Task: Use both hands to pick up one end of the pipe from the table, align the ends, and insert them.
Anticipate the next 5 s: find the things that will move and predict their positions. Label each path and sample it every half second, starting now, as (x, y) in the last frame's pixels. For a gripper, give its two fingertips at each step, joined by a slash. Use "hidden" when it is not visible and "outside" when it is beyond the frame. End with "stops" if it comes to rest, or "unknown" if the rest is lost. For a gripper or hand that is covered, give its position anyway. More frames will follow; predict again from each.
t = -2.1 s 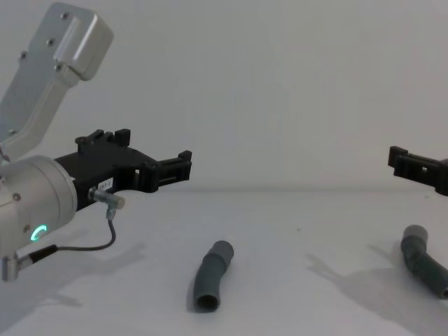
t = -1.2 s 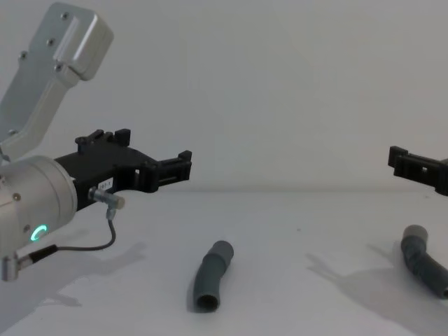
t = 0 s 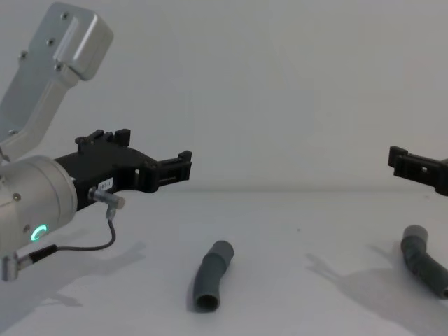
robot's left gripper: (130, 134)/(188, 157) (140, 139)/(197, 162) (169, 159)/(222, 181) (179, 178)/(232, 198) (180, 200)/(234, 219) (178, 216)/(232, 234) (179, 218)/(235, 231) (179, 223)/(235, 235) (176, 235)/(231, 249) (173, 241)/(227, 258) (178, 244)/(231, 262)

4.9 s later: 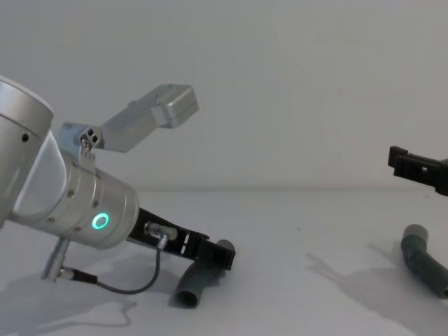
gray hose with white connector: (206, 267) (203, 267) (200, 266) stops
robot's left gripper: (176, 244)/(229, 262) (187, 246)/(236, 261) (201, 249)/(228, 257) (205, 250)/(224, 255) stops
robot's right gripper: (394, 150)/outside (394, 150)/outside (394, 150)/outside (394, 150)/outside (391, 148)/outside (384, 171)/outside (379, 194)/outside (364, 206)/(434, 187) (367, 214)/(434, 195) (375, 228)/(442, 212) (382, 241)/outside

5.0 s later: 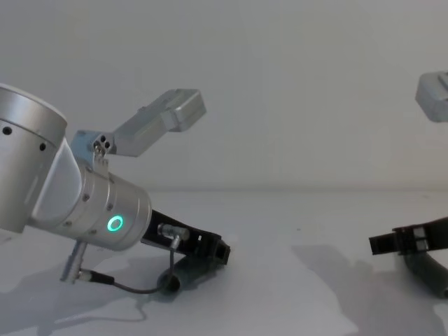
gray hose with white connector: (197, 265) (197, 265) (197, 265) (197, 265) (197, 265) (197, 265) (198, 263) (200, 253) (200, 234) (205, 223) (209, 226)
gray hose with open cuff: (423, 262) (423, 262) (423, 262) (423, 262) (423, 262) (422, 262) (421, 261) (419, 251) (412, 222) (404, 193) (396, 181)
robot's left gripper: (206, 250)/(224, 255) (206, 250)/(224, 255) (206, 250)/(224, 255) (206, 250)/(224, 256) (206, 250)/(224, 256) (206, 250)/(224, 255) (206, 250)/(224, 255) (210, 244)/(229, 250) (210, 216)/(227, 225) (220, 206)/(236, 216) (231, 214)/(244, 227)
robot's right gripper: (382, 241)/outside (384, 254)/outside (390, 259)/(443, 251) (398, 260)/(436, 255) (402, 261)/(433, 256) (406, 261)/(430, 257) (407, 260)/(428, 257) (405, 255)/(426, 252) (391, 213)/(412, 211) (384, 183)/(404, 181) (378, 180)/(396, 174)

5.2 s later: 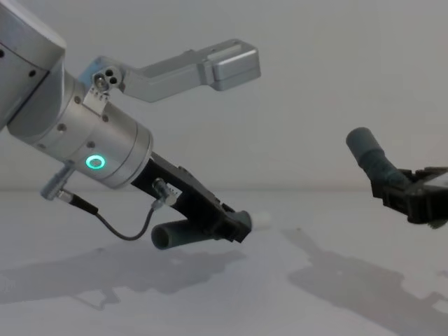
gray hose with white connector: (210, 228) (209, 223) (208, 207) (213, 192) (227, 183) (243, 180) (258, 180) (267, 181) (271, 185) (276, 186) (280, 187)
gray hose with open cuff: (392, 179) (393, 180) (396, 181) (407, 185) (430, 183) (445, 188) (447, 204) (447, 213) stops
robot's left gripper: (234, 218)/(245, 232) (236, 213)/(244, 230) (236, 196)/(243, 214) (243, 180)/(250, 198) (257, 170)/(264, 188) (277, 170)/(282, 189) (294, 166)/(299, 186) (303, 170)/(306, 190) (307, 174)/(311, 194) (311, 175)/(314, 194) (315, 177)/(319, 197)
robot's right gripper: (377, 181)/(394, 173) (378, 185)/(393, 171) (382, 188)/(395, 170) (397, 203)/(407, 179) (431, 193)/(437, 166) outside outside outside outside outside outside

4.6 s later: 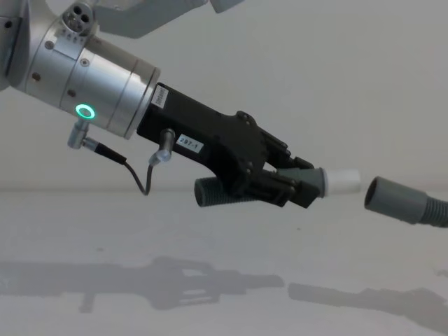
gray hose with white connector: (277, 186) (281, 187) (286, 189) (281, 198) (276, 206) (274, 208) (275, 202) (281, 200) (285, 200) (287, 201) (288, 203)
robot's left gripper: (312, 175)/(315, 195) (316, 177)/(319, 197) (321, 180)/(324, 199) (323, 187)/(326, 207) (311, 201)/(314, 220) (308, 200)/(311, 220) (309, 193)/(313, 213) (315, 190)/(319, 209) (320, 190)/(324, 209) (322, 193)/(327, 212) (319, 194)/(325, 214)
robot's right gripper: outside outside/(447, 196) (446, 223)/(444, 195) (446, 225)/(444, 197) (446, 226)/(443, 198) (447, 230)/(444, 202) (447, 231)/(444, 203) (442, 230)/(439, 202) (438, 226)/(435, 199) (440, 223)/(437, 196) (443, 223)/(440, 196)

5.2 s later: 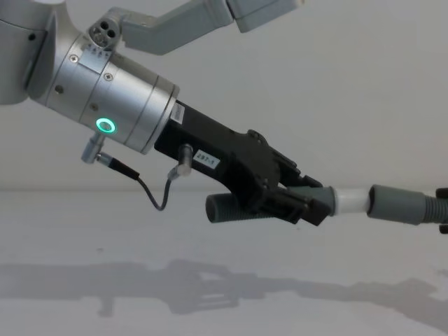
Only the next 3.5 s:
gray hose with white connector: (288, 203) (300, 202) (308, 207) (301, 207) (289, 203) (289, 201) (292, 200) (295, 199)
robot's left gripper: (321, 194)/(326, 213) (334, 192)/(340, 211) (343, 200)/(348, 219) (331, 198)/(337, 217) (321, 192)/(327, 211) (322, 191)/(327, 210) (325, 191)/(330, 210) (328, 190)/(333, 209)
robot's right gripper: (443, 223)/(440, 195) (443, 220)/(441, 193) (442, 219)/(440, 191) (440, 218)/(438, 190) (441, 218)/(438, 191) (435, 213)/(433, 186) (429, 211)/(427, 184) (427, 213)/(425, 186)

